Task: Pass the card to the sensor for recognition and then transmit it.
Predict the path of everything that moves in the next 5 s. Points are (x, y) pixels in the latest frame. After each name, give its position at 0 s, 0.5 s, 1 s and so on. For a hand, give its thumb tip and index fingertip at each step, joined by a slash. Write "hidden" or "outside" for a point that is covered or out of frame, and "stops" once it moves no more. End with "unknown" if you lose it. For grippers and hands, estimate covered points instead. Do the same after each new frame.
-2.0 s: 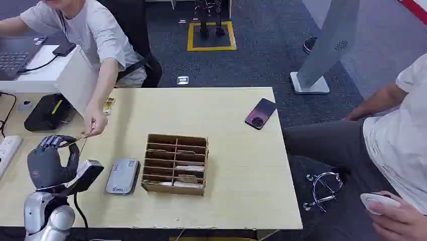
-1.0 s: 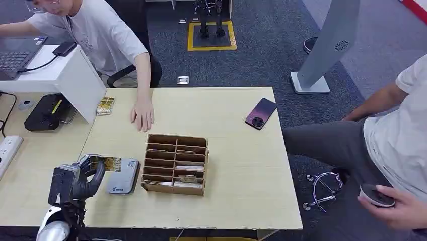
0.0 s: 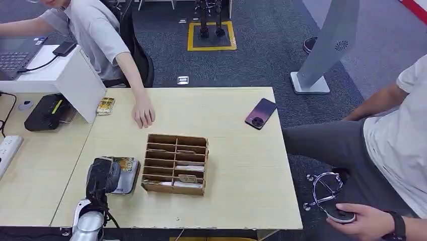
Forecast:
gold card: (119, 164) (116, 167) (113, 170) (109, 164) (85, 127) (77, 103) (97, 97) (105, 105) stops
grey card reader: (123, 176) (123, 176) (123, 176) (125, 175) (131, 172) stops
round white remote: (340, 214) (340, 215) (340, 216) (354, 202) (345, 180) (350, 167) (388, 162) hidden (371, 166) (372, 168) (372, 172)
robot hand: (115, 164)/(109, 159) (113, 167)/(107, 162) (111, 171)/(104, 165) (106, 164)/(99, 159) (81, 130)/(73, 128) (73, 107)/(60, 97) (101, 120)/(67, 94) (146, 172)/(123, 127) (170, 201)/(167, 165) (171, 205)/(173, 172) (167, 204)/(169, 171)
human hand on the left: (135, 120)/(141, 128) (135, 125)/(142, 133) (135, 131)/(144, 138) (131, 128)/(140, 136) (111, 107)/(120, 123) (88, 97)/(84, 105) (106, 94)/(100, 101) (103, 104)/(100, 113) (99, 106)/(96, 115) (101, 107)/(95, 116) (103, 109)/(95, 116)
human hand on the right: (336, 206)/(327, 220) (337, 207)/(327, 220) (337, 208)/(327, 221) (357, 196)/(336, 204) (341, 169)/(330, 182) (350, 159)/(334, 168) (399, 154)/(377, 158) (405, 141)/(400, 154) (374, 156)/(364, 159) (371, 162)/(357, 164) (374, 166)/(359, 168)

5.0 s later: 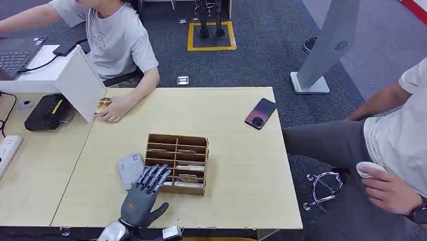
gold card: hidden hidden (153, 182) (153, 182) (153, 182) (153, 182) (153, 182) (153, 182) (145, 164) (112, 90) (91, 62)
grey card reader: (132, 171) (132, 171) (132, 171) (132, 171) (122, 172) stops
round white remote: (372, 172) (372, 172) (372, 172) (372, 171) (371, 171) (371, 171) (371, 172) hidden hidden (398, 101) (343, 118)
robot hand: (167, 204)/(169, 171) (161, 196)/(161, 162) (155, 187)/(152, 154) (154, 186)/(150, 151) (154, 189)/(149, 154) (156, 194)/(153, 159) (156, 191)/(155, 166) (154, 187)/(153, 172) (143, 166)/(141, 158) (107, 88)/(101, 78) (86, 60)/(85, 51)
human hand on the left: (103, 109)/(95, 116) (102, 111)/(95, 118) (100, 113)/(96, 120) (109, 142)/(113, 147) (112, 154)/(119, 159) (112, 159)/(120, 162) (112, 160)/(121, 163) (112, 158)/(121, 162) (115, 153)/(123, 158) (121, 127)/(121, 136) (110, 67)/(99, 89)
human hand on the right: (374, 166)/(359, 168) (374, 165)/(358, 168) (374, 165)/(358, 167) (373, 165)/(357, 167) (372, 164)/(356, 166) (372, 165)/(357, 168) (372, 166)/(357, 169) outside outside (403, 93)/(391, 101) (358, 114)/(332, 121)

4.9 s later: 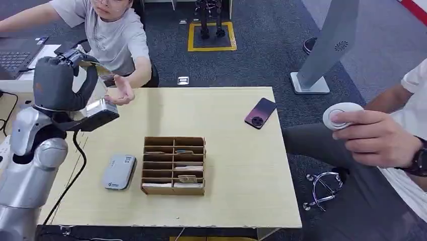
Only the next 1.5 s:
gold card: (98, 70) (63, 29) (76, 47) hidden
round white remote: (343, 116) (344, 127) (346, 132) hidden
robot hand: (92, 68)/(92, 60) (60, 27)/(55, 15) (77, 48)/(75, 39) (88, 63)/(67, 17)
human hand on the left: (116, 77)/(105, 98) (83, 27)/(72, 51) (85, 51)/(81, 54) outside
human hand on the right: (357, 112)/(332, 118) (360, 121)/(332, 129) (362, 125)/(335, 129) outside

